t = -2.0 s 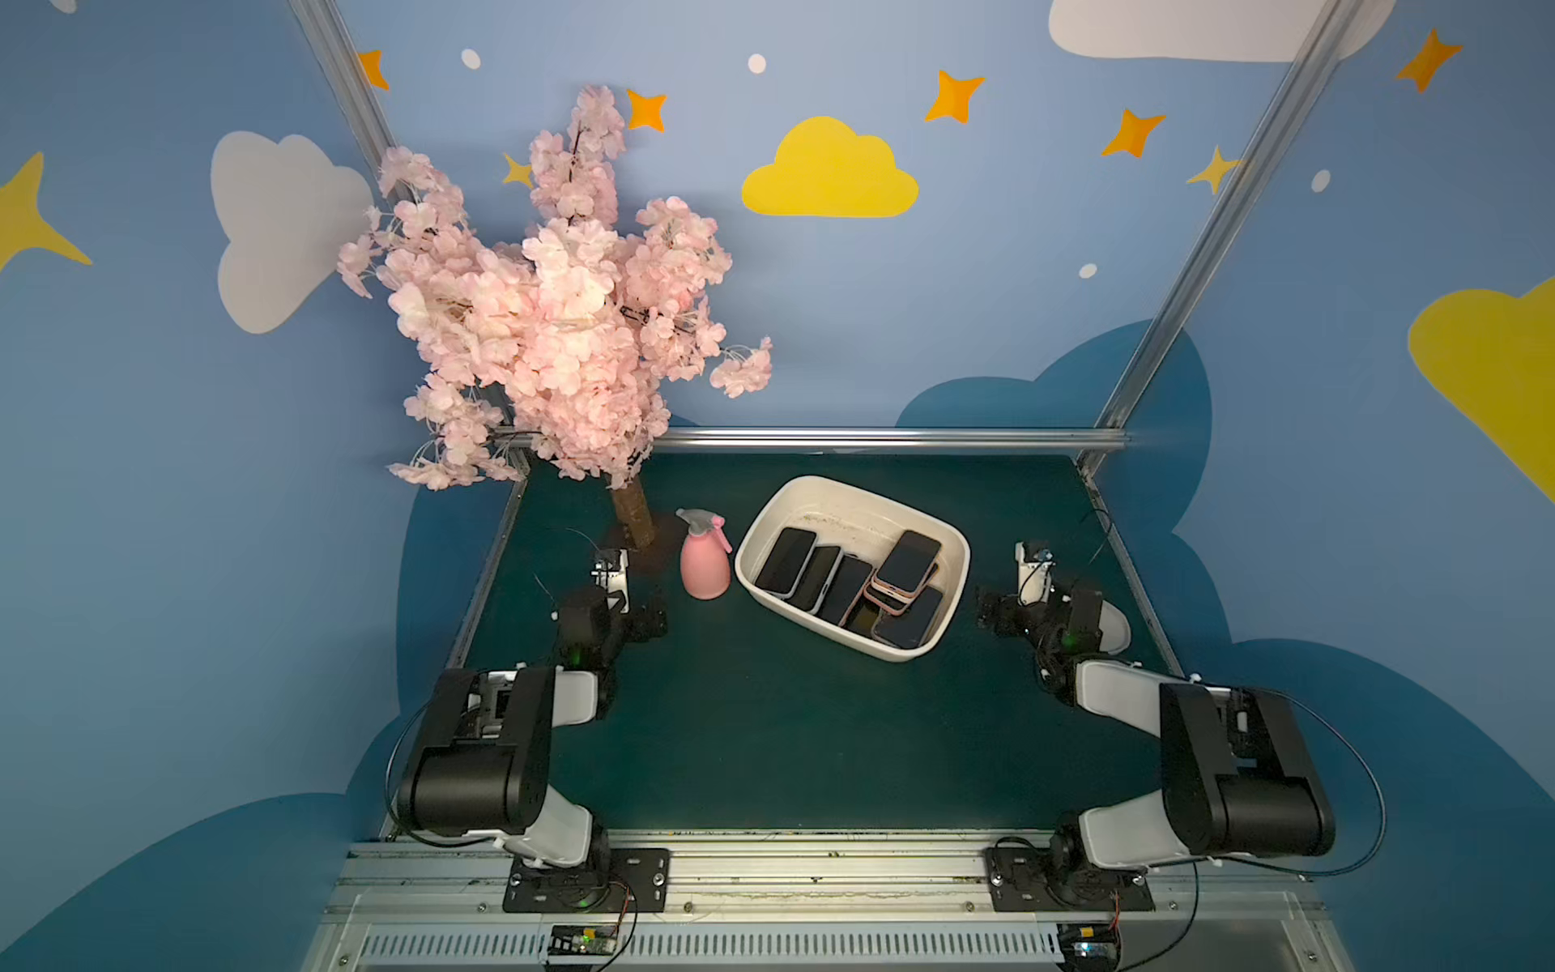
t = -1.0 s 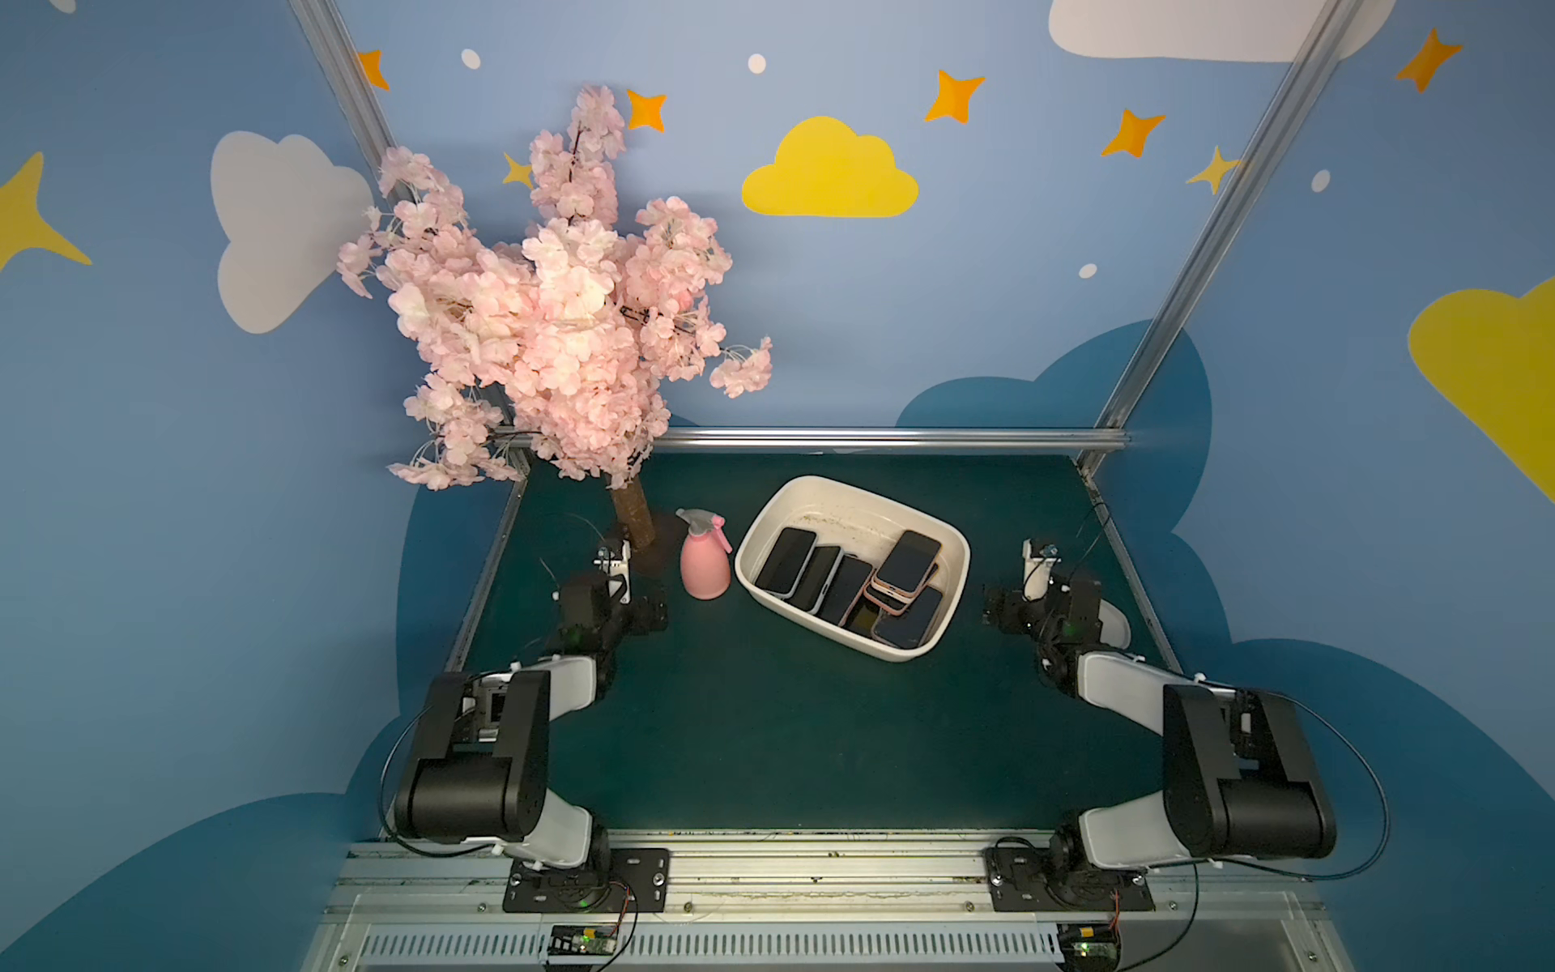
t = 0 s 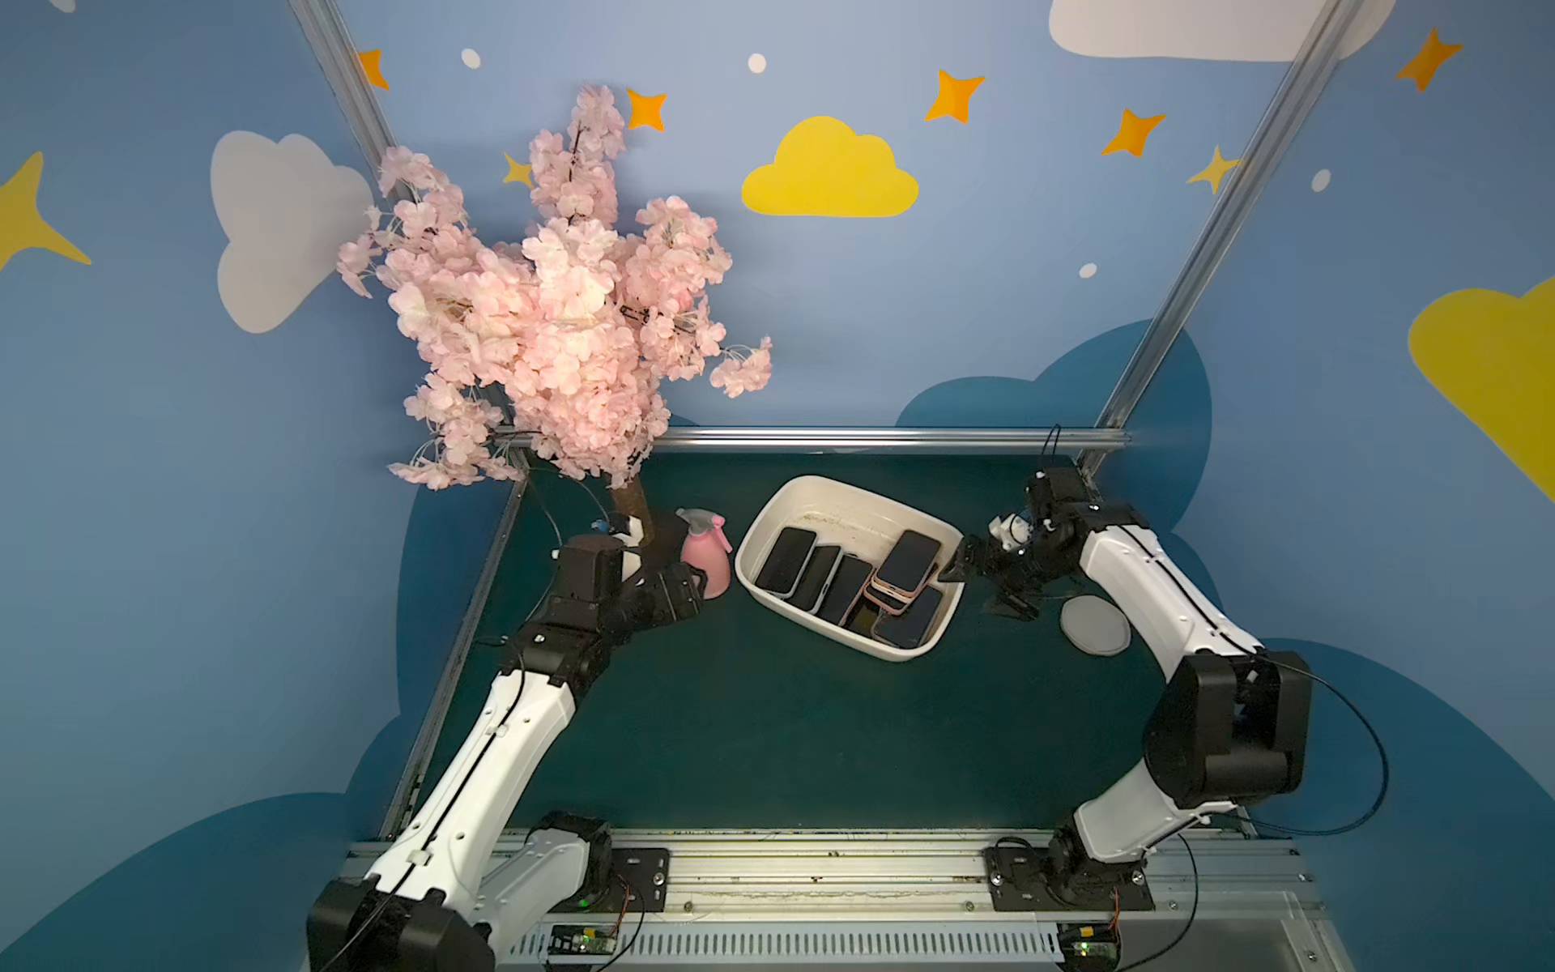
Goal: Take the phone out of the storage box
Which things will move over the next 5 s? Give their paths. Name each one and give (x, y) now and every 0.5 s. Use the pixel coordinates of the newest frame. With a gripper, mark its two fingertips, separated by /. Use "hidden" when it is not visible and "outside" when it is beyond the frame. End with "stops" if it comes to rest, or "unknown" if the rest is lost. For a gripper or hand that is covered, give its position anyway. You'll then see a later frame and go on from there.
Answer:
white storage box: (850, 566) (850, 566) (850, 566) (857, 568) (873, 574) (881, 563) stops
phone with pink case: (906, 564) (906, 564) (906, 564) (911, 563) (921, 560) (923, 544) stops
phone with white case: (901, 571) (901, 571) (901, 571) (906, 571) (918, 569) (922, 553) stops
phone with pink case: (897, 578) (897, 578) (897, 578) (902, 577) (915, 575) (921, 557) stops
black phone with pale rim: (816, 578) (816, 578) (816, 578) (822, 582) (837, 590) (846, 584) stops
left gripper: (700, 605)/(702, 573) (767, 660)/(767, 620) stops
right gripper: (945, 581)/(960, 547) (919, 640)/(928, 607) (925, 639)/(933, 613) (947, 616)/(948, 599) (970, 594)/(969, 579) (979, 567)/(975, 554) (957, 542)/(953, 524) (916, 519)/(914, 491) (906, 527)/(906, 498) (904, 536)/(906, 507) (904, 538)/(907, 514)

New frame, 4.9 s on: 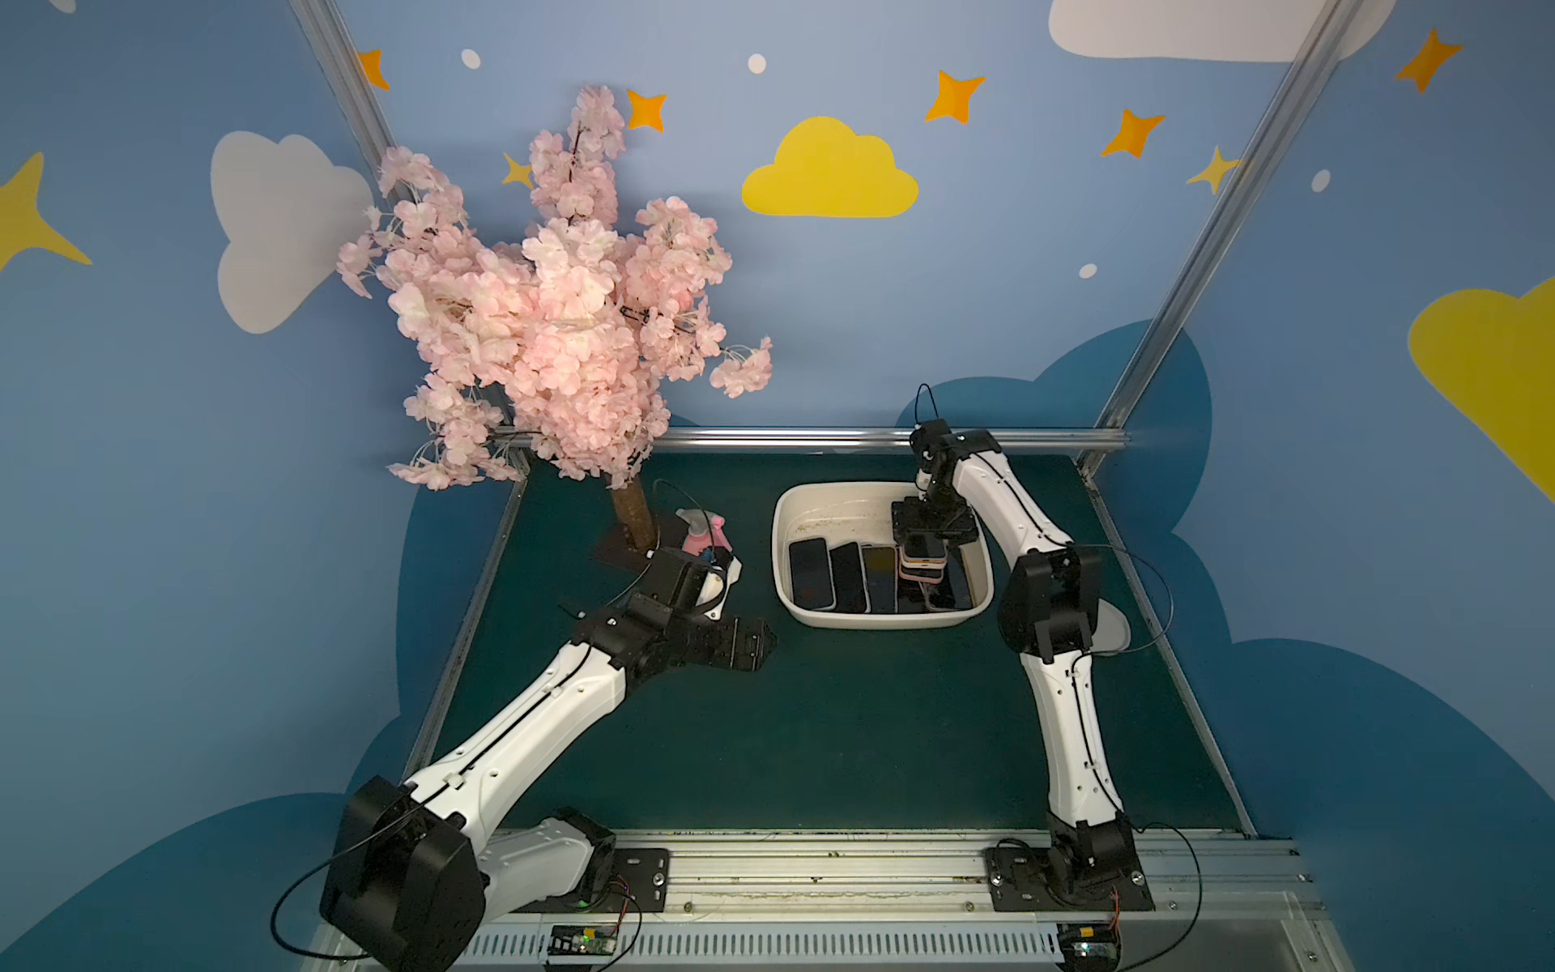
phone with pink case: (921, 535) (921, 535) (922, 535) (923, 535) (909, 551) (864, 596) (834, 611) (825, 618) (820, 643) (816, 672) (812, 701)
left gripper: (768, 666)/(773, 629) (765, 666)/(770, 629) (767, 660)/(770, 623) (769, 655)/(770, 616) (775, 646)/(775, 607) (781, 609)/(781, 572) (802, 608)/(804, 573) (807, 608)/(809, 582) (805, 628)/(808, 606) (804, 653)/(806, 634) (802, 678)/(805, 663)
right gripper: (904, 539)/(906, 513) (906, 535)/(909, 520) (907, 532)/(910, 517) (908, 529)/(911, 514) (894, 545)/(897, 531) (850, 597)/(852, 582) (823, 615)/(826, 601) (815, 623)/(817, 599) (837, 601)/(839, 574) (865, 572)/(867, 545) (893, 543)/(896, 516)

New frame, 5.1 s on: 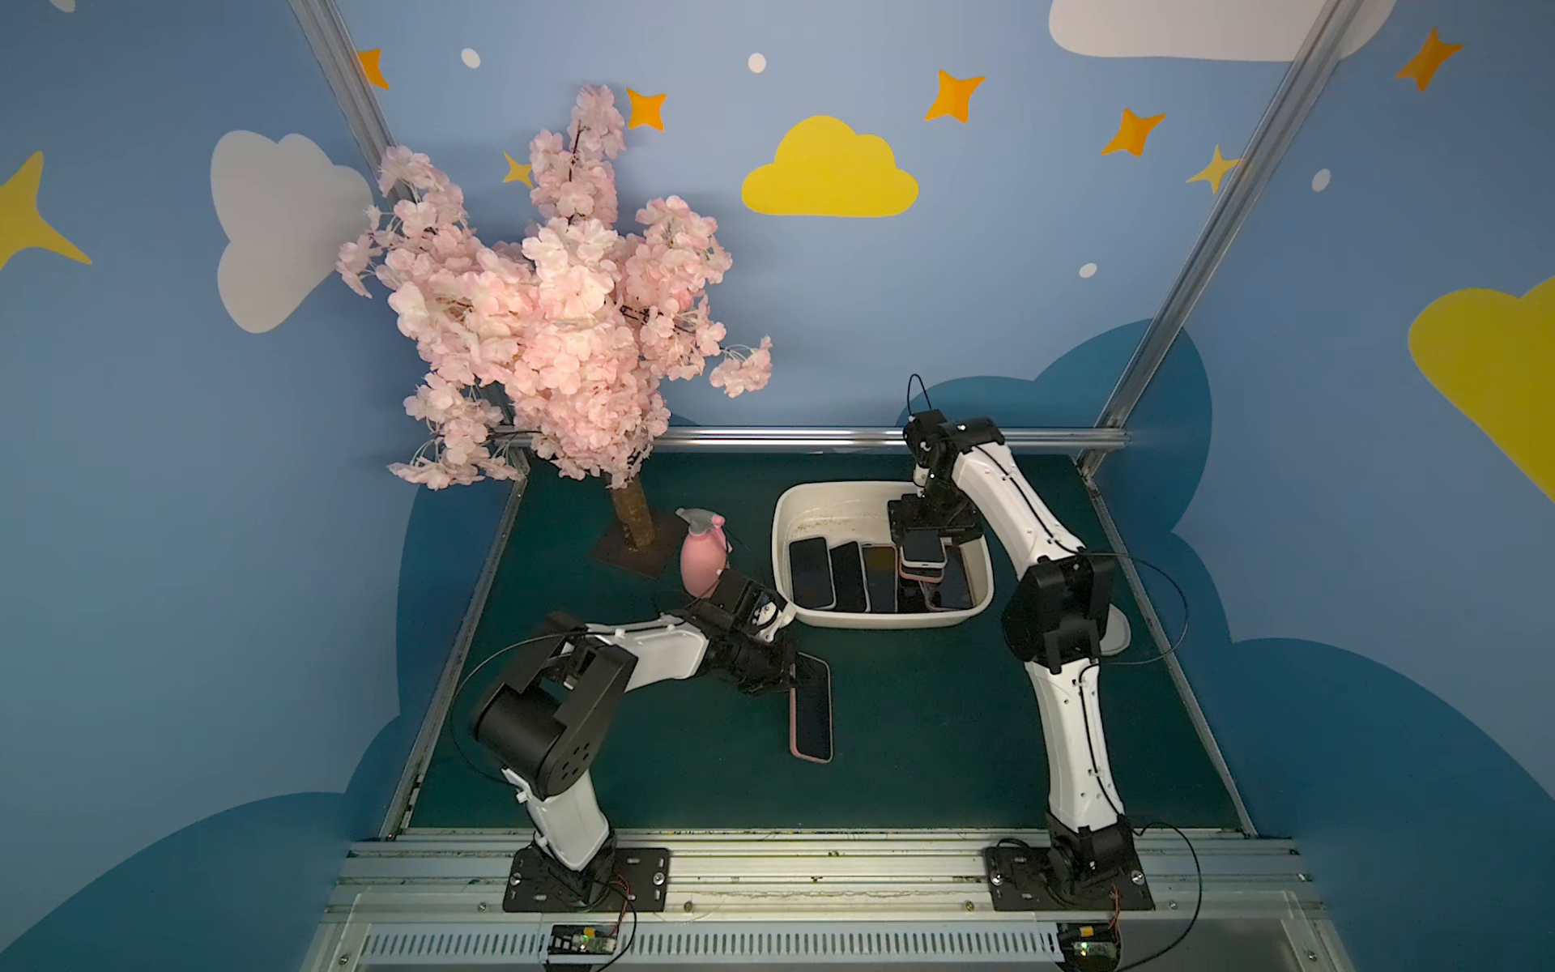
phone with white case: (921, 542) (921, 542) (921, 542) (921, 539) (923, 537) (923, 535) (933, 499) (933, 525) (894, 552) (872, 544) (857, 568)
left gripper: (802, 683)/(804, 668) (806, 689)/(814, 666) (789, 682)/(807, 652) (799, 651)/(816, 625) (787, 654)/(804, 625) (785, 651)/(802, 622) (809, 623)/(820, 593) (848, 598)/(850, 561) (865, 590)/(865, 554) (858, 578)/(860, 554) (846, 593)/(849, 574)
right gripper: (899, 537)/(901, 510) (907, 535)/(909, 508) (903, 529)/(905, 502) (899, 532)/(904, 505) (904, 530)/(906, 515) (906, 527)/(909, 513) (914, 491)/(916, 477) (914, 513)/(916, 498) (872, 532)/(875, 518) (855, 527)/(858, 513) (857, 526)/(864, 499)

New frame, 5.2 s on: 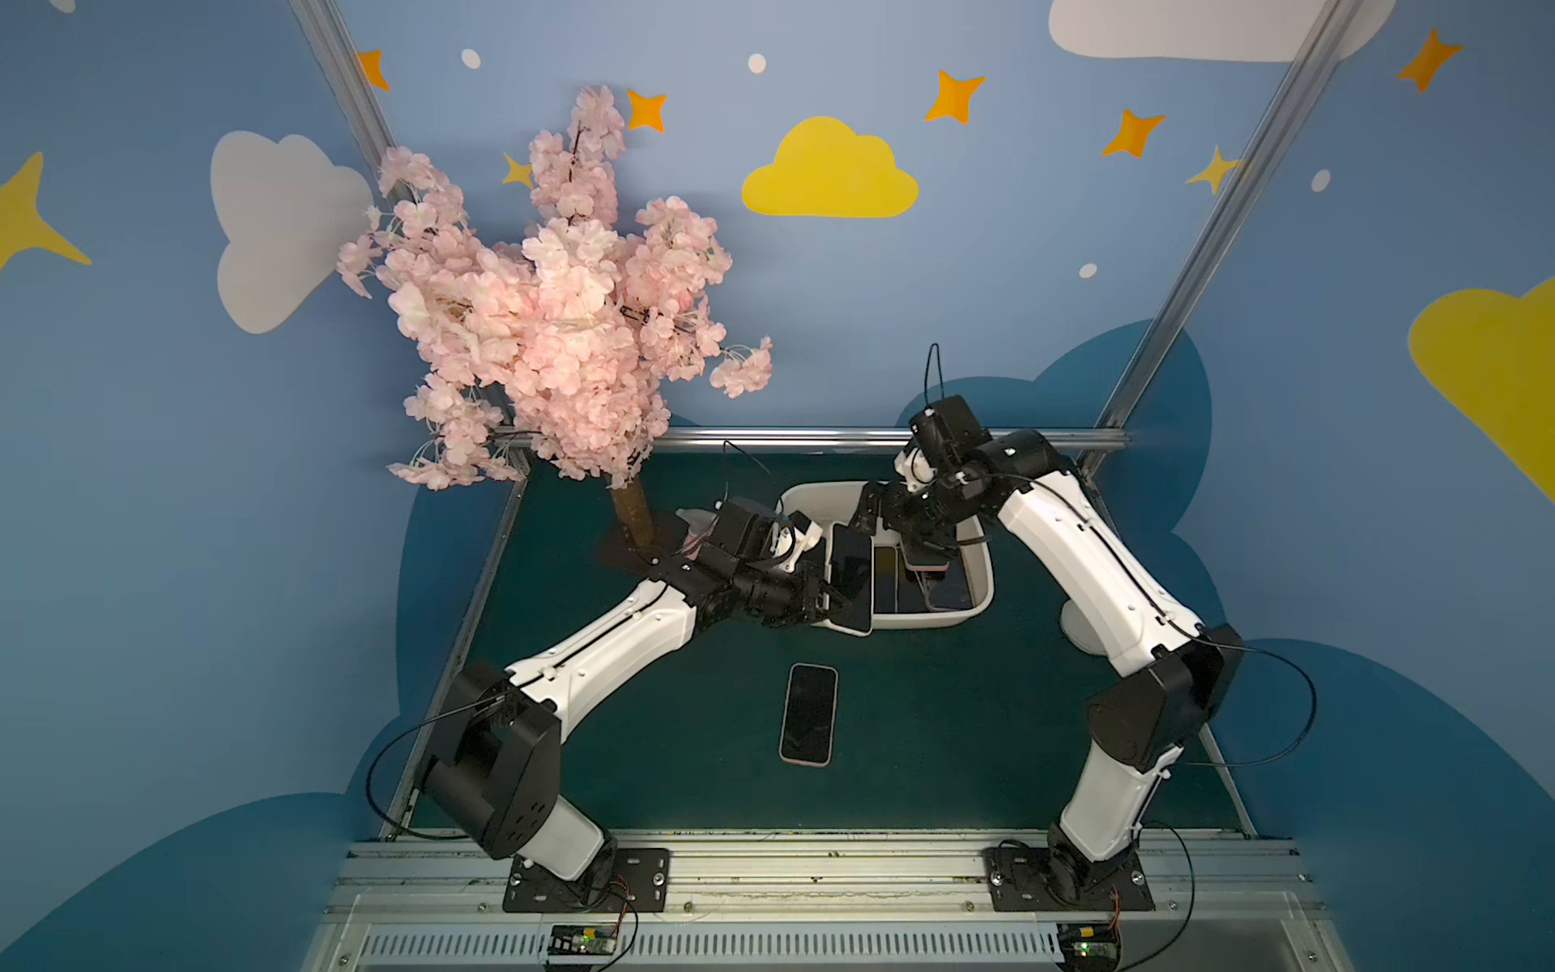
phone with white case: (850, 578) (772, 673) (746, 698) (742, 705) stops
left gripper: (841, 600)/(843, 583) (761, 705)/(763, 688) (741, 723)/(745, 706) (744, 725)/(749, 703) (751, 726)/(756, 699) (760, 702)/(761, 670) (761, 689)/(761, 656) (770, 665)/(767, 632) (774, 649)/(769, 615) stops
right gripper: (858, 525)/(867, 493) (918, 536)/(928, 504) (923, 559)/(930, 525) (919, 558)/(924, 525) (913, 555)/(916, 523) (901, 546)/(904, 518) (900, 545)/(902, 520) (900, 542)/(904, 519) (900, 538)/(905, 519) (904, 536)/(907, 520) (912, 528)/(914, 513)

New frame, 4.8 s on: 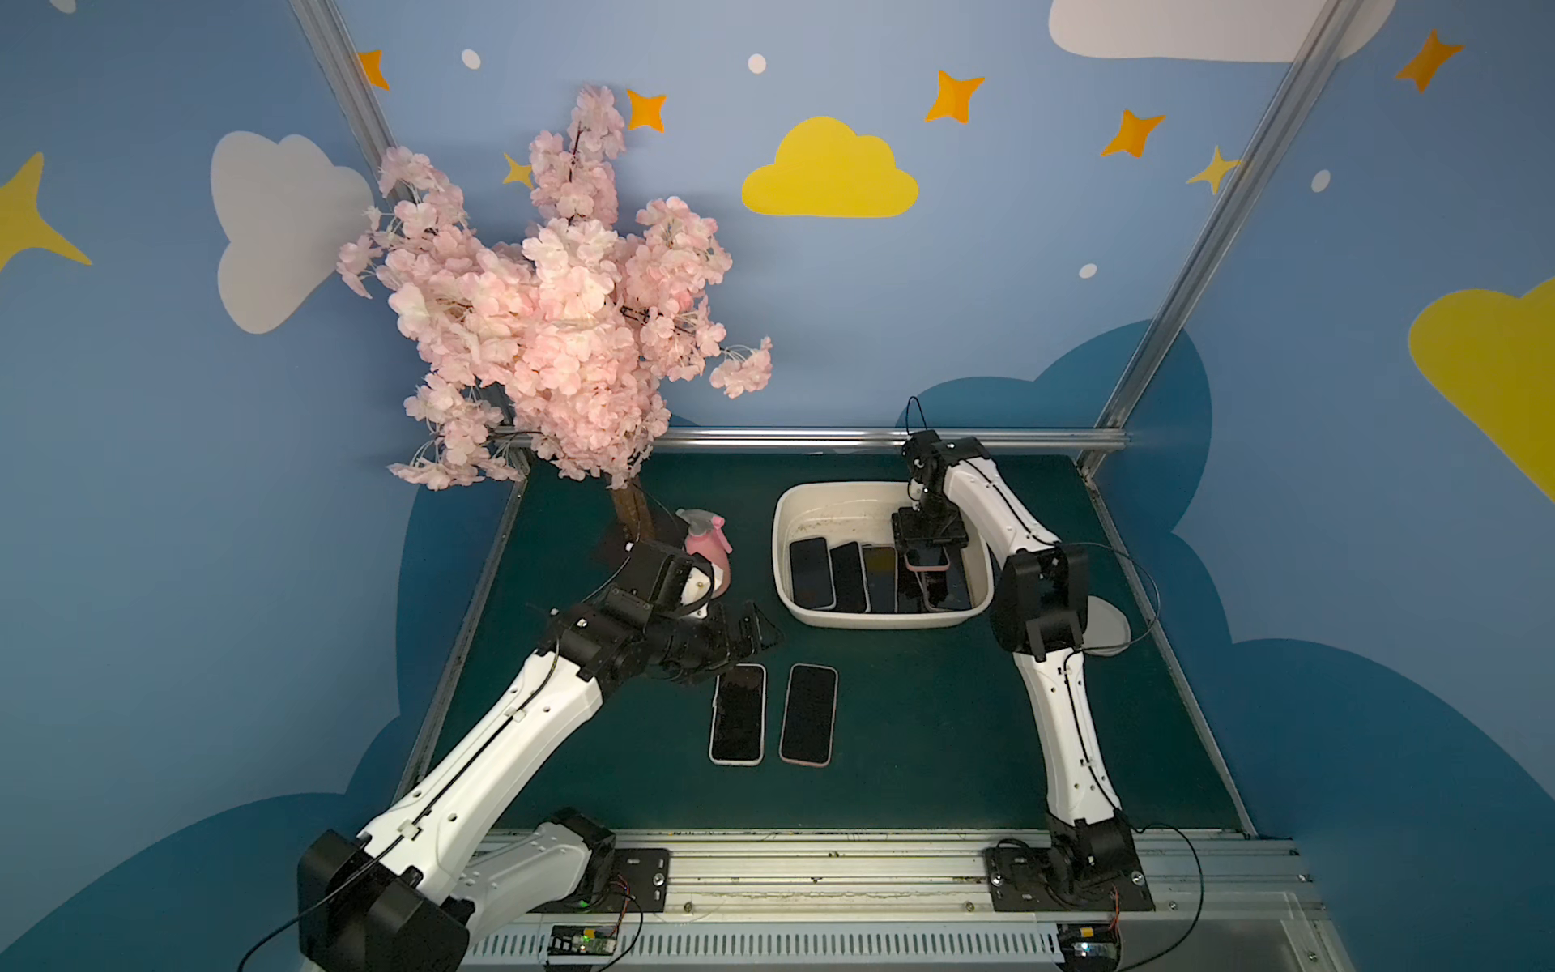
phone with pink case: (926, 542) (938, 527) (935, 571) (920, 639) (904, 707) (885, 721) (867, 720) stops
left gripper: (773, 646)/(765, 612) (782, 629)/(770, 595) (812, 622)/(794, 593) (829, 638)/(815, 607) (845, 654)/(836, 622) (816, 668)/(807, 634) (795, 668)/(788, 634) (787, 664)/(780, 630) (795, 652)/(784, 620) (775, 668)/(761, 637) (753, 682)/(738, 649)
right gripper: (906, 535)/(909, 520) (918, 520)/(921, 505) (914, 563)/(917, 549) (901, 635)/(903, 621) (887, 707)/(889, 693) (864, 722)/(867, 705) (844, 722)/(846, 698) (843, 701)/(846, 670) (871, 607)/(875, 575) (859, 551)/(868, 520) (844, 552)/(854, 522)

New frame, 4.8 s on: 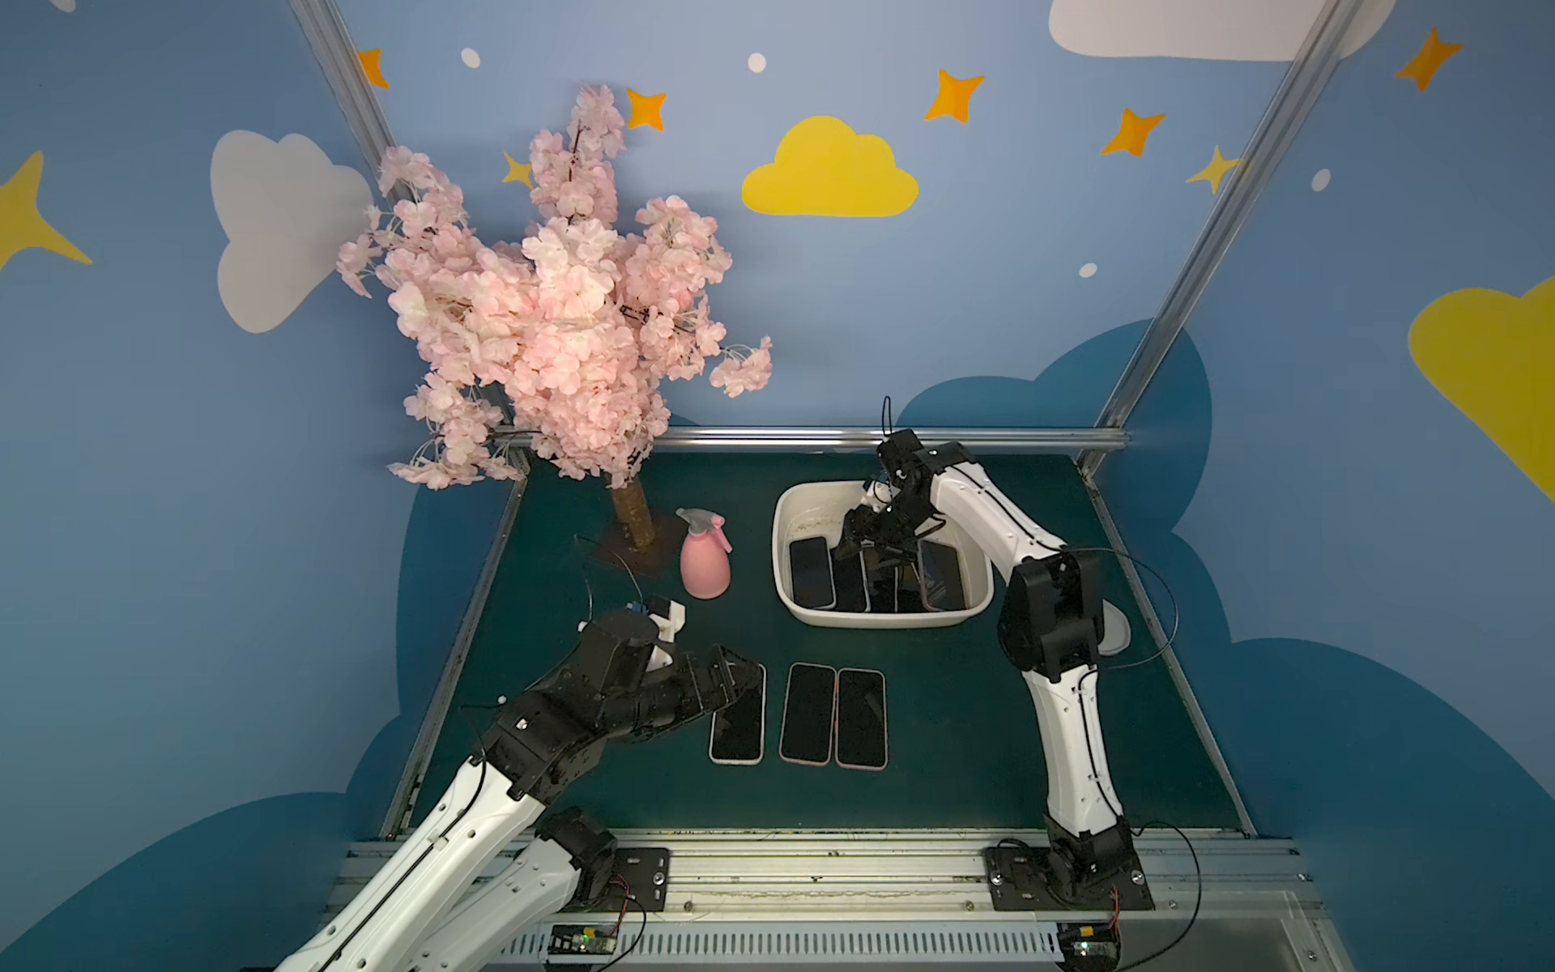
left gripper: (756, 683)/(741, 651) (748, 680)/(734, 646) (736, 678)/(724, 644) (732, 679)/(719, 645) (728, 681)/(714, 647) (724, 685)/(711, 651) (720, 689)/(708, 655) (725, 686)/(713, 652) (721, 691)/(709, 657) (754, 673)/(743, 640) (796, 649)/(789, 618)
right gripper: (841, 549)/(853, 518) (848, 556)/(855, 530) (843, 561)/(850, 535) (839, 561)/(846, 533) (833, 560)/(840, 531) (816, 553)/(824, 524) (812, 551)/(819, 523) (841, 559)/(850, 537) (848, 561)/(858, 543) stops

